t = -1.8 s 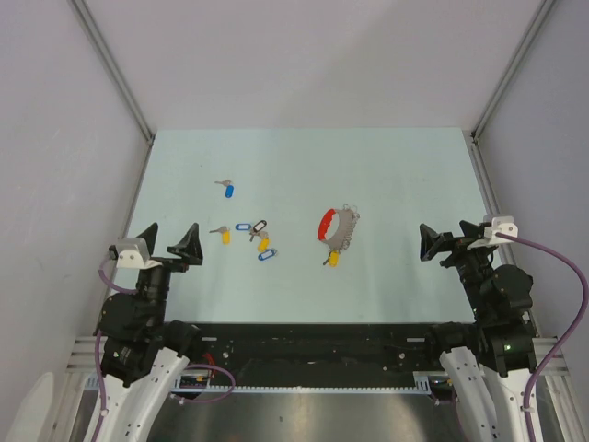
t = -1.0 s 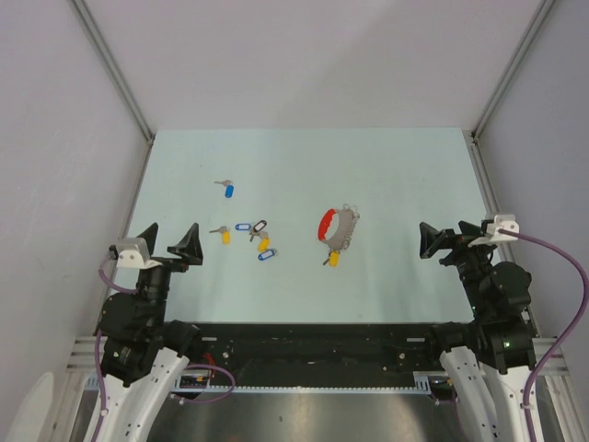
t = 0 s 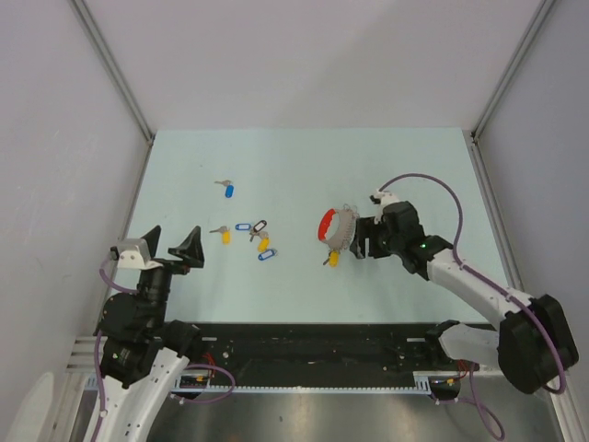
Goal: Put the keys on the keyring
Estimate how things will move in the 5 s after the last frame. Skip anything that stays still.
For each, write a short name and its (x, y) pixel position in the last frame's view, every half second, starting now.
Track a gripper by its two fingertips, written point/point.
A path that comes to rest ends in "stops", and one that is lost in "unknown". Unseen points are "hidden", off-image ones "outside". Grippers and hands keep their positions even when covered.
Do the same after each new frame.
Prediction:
metal keyring holder with red handle: (339, 227) (339, 227) (339, 227) (339, 227) (339, 227) (334, 227) (329, 227) (324, 242) (325, 240) (321, 248) (316, 253)
key with yellow tag: (331, 259) (331, 259) (331, 259) (332, 259) (332, 259) (330, 254) (327, 240) (330, 233) (333, 231) (329, 239) (326, 244)
robot's left gripper: (160, 225)/(197, 225) (165, 225)/(201, 227) (166, 225)/(202, 228) (167, 225)/(203, 227) (170, 224)/(205, 227) (188, 221)/(223, 228) (221, 219)/(251, 232) (239, 209)/(266, 226) (270, 189)/(288, 219) (294, 199)/(301, 228) (305, 220)/(306, 233)
robot's right gripper: (352, 247)/(372, 244) (332, 248)/(340, 246) (334, 250)/(339, 248) (337, 252)/(339, 250) (339, 251)/(339, 251) (335, 241)/(335, 241) (330, 236)/(330, 236) (328, 222)/(328, 222) (330, 219)/(330, 219) (322, 230)/(322, 230) (319, 233)/(319, 233)

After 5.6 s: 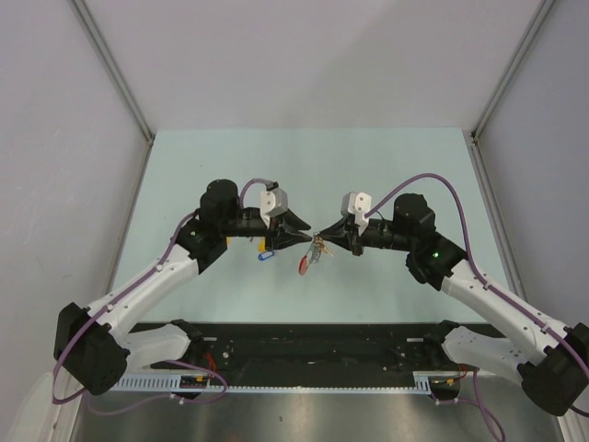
metal keyring holder with red handle: (310, 256) (312, 255) (313, 255) (314, 257) (306, 251) (303, 248) (299, 247) (296, 248) (299, 258) stops
key with yellow tag: (323, 248) (323, 247) (327, 247) (327, 246) (312, 238) (303, 234) (300, 236) (301, 240) (303, 249) stops
robot's left gripper: (311, 229)/(312, 238) (312, 231)/(313, 237) (313, 232)/(314, 236) (314, 235)/(314, 235) (301, 230)/(301, 230) (296, 228)/(296, 228) (294, 227)/(294, 227) (293, 232)/(293, 232) (296, 243)/(296, 243) stops
robot's right gripper: (318, 234)/(318, 234) (317, 235)/(317, 235) (316, 236)/(316, 236) (315, 236)/(315, 235) (321, 235)/(325, 223) (304, 245)/(306, 234) (297, 258)/(297, 248) (315, 251)/(316, 242) (307, 245)/(308, 238) (300, 244)/(301, 239) (297, 241)/(297, 240)

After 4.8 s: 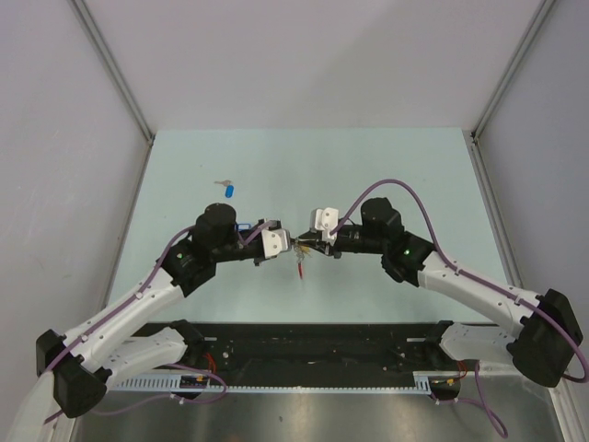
metal keyring holder with red handle: (300, 260) (298, 261) (304, 253) (306, 251) (305, 253) (304, 255) (303, 256) (304, 257) (305, 258) (305, 258) (286, 244)
key with yellow tag: (306, 250) (303, 251) (310, 244) (313, 242) (312, 244) (311, 245) (312, 245) (312, 246) (313, 247) (314, 246) (286, 238)
robot's left gripper: (295, 242)/(295, 242) (293, 237)/(294, 241) (288, 221)/(292, 232) (298, 227)/(301, 239) (298, 225)/(301, 234) (302, 231)/(302, 233) (303, 234)/(303, 236) (303, 236)/(303, 236) (304, 237)/(304, 237) (303, 237)/(303, 237) (284, 222)/(284, 222)
robot's right gripper: (298, 242)/(298, 238) (298, 241)/(298, 241) (310, 226)/(310, 226) (310, 230)/(310, 230) (309, 231)/(309, 231) (308, 232)/(308, 232) (306, 234)/(306, 234) (306, 234)/(306, 234) (306, 235)/(306, 235) (305, 235)/(305, 234) (308, 230)/(316, 206)

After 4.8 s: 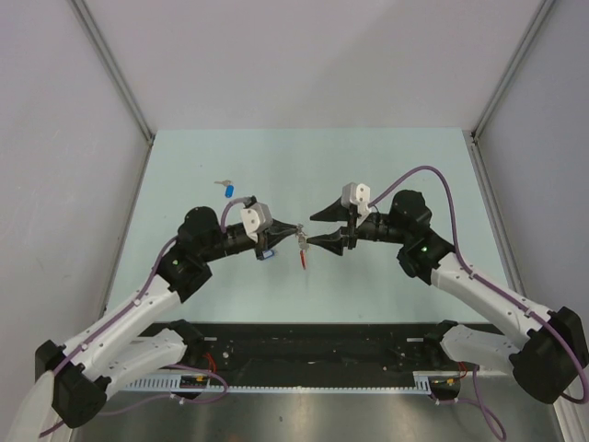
metal keyring holder with red handle: (302, 249) (259, 236) (239, 242) (236, 239) (237, 238) (243, 238) (242, 239) (239, 239) (238, 240) (236, 242) (240, 240)
key with yellow tag: (303, 241) (257, 232) (234, 238) (231, 238) (229, 238) (230, 239) (229, 238) (230, 238) (233, 238) (236, 237) (239, 236)
key with blue tag: (267, 254) (267, 254) (267, 254) (267, 254) (267, 254) (267, 253) (274, 246) (298, 250) (303, 257) (310, 269) (311, 271)
robot's left gripper: (297, 228)/(297, 228) (250, 216)/(250, 216) (227, 220)/(227, 220) stops
robot's right gripper: (307, 238)/(310, 217) (305, 224)/(318, 209) (285, 247)/(293, 242) (273, 247)/(278, 245) (274, 249)/(276, 248) (275, 250)/(275, 250) (280, 236)/(280, 236) (304, 241)/(304, 241) (310, 249)/(310, 249) (320, 272)/(324, 269) (316, 260)/(324, 254)

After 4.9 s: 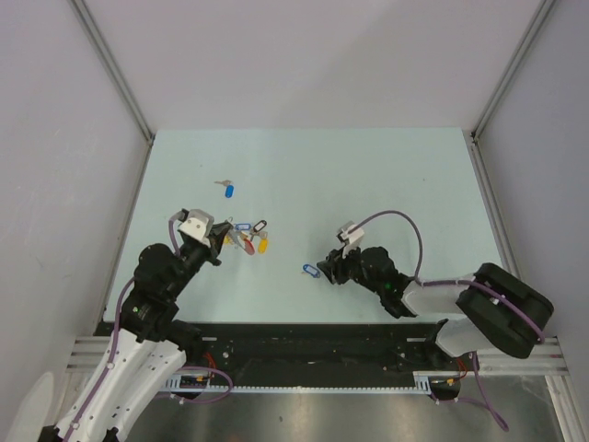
metal keyring holder with red handle: (240, 239) (241, 241) (241, 241) (238, 244) (239, 243) (241, 244) (251, 247) (274, 254) (290, 263) stops
key with yellow tag: (239, 236) (240, 236) (240, 237) (240, 238) (240, 238) (243, 239) (252, 244) (276, 252) (293, 260) (292, 263) (290, 267)
key with blue tag: (311, 271) (311, 271) (311, 271) (311, 271) (311, 271) (314, 269) (318, 257) (327, 242) (316, 244) (305, 252) (300, 254)
robot's left gripper: (229, 223)/(229, 223) (229, 224)/(229, 224) (229, 224)/(229, 224) (230, 224)/(230, 224) (230, 224)/(230, 224) (231, 225)/(231, 225) (242, 231)/(242, 231) (266, 237)/(266, 237) (287, 242)/(287, 242) (284, 247)/(284, 247) (283, 249)/(283, 249)
robot's right gripper: (318, 263)/(326, 257) (323, 256)/(331, 251) (321, 270)/(327, 265) (317, 271)/(322, 268) (318, 271)/(320, 270) (321, 272)/(321, 272) (323, 250)/(323, 250) (329, 235)/(329, 235) (318, 234)/(318, 234) (304, 249)/(304, 249) (299, 248)/(299, 248)

